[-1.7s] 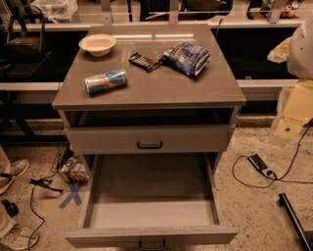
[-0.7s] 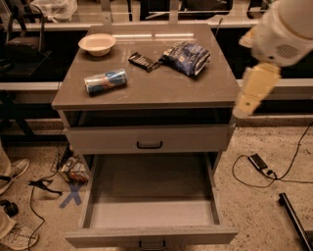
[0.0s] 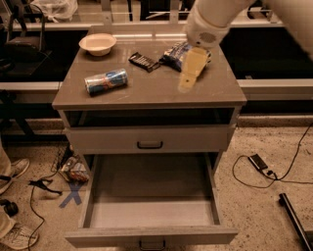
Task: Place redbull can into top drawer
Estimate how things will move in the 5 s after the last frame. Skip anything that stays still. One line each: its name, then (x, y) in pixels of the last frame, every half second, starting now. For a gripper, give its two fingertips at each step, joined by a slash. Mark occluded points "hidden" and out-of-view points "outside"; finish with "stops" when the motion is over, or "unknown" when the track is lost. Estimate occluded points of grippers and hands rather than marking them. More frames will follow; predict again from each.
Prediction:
redbull can: (106, 81) (106, 81) (106, 81) (106, 81) (106, 81) (106, 81) (106, 81) (106, 81) (106, 81) (105, 81) (118, 77)
robot gripper: (184, 90)/(183, 74) (166, 88)/(165, 72) (155, 89)/(154, 72) (148, 91)/(145, 74) (141, 92)/(137, 74) (134, 91)/(130, 73) (129, 91)/(124, 73) (123, 90)/(119, 72) (117, 90)/(113, 74) (112, 89)/(109, 75) (124, 85)/(122, 73)

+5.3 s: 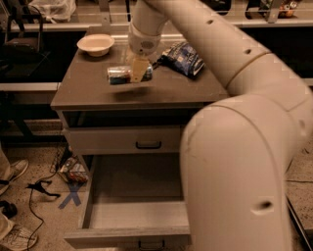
redbull can: (130, 74) (153, 83) (169, 105) (168, 133) (167, 140) (165, 157) (162, 174) (159, 178) (152, 183) (145, 188) (140, 190)
robot gripper: (135, 81)/(134, 70) (157, 92)/(157, 79) (172, 114)/(173, 101) (170, 142)/(171, 128) (169, 149)/(171, 135) (166, 165)/(169, 153) (163, 182)/(167, 172) (159, 186)/(163, 175) (150, 189)/(155, 180) (142, 193)/(147, 186) (136, 195)/(141, 188)

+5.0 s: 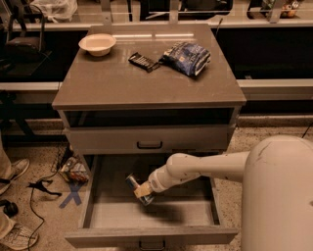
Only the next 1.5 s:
redbull can: (140, 190) (145, 194) (146, 196) (147, 196)
robot gripper: (136, 195)/(141, 188) (134, 198)/(141, 188) (146, 199)/(151, 189) (158, 199)/(161, 190)

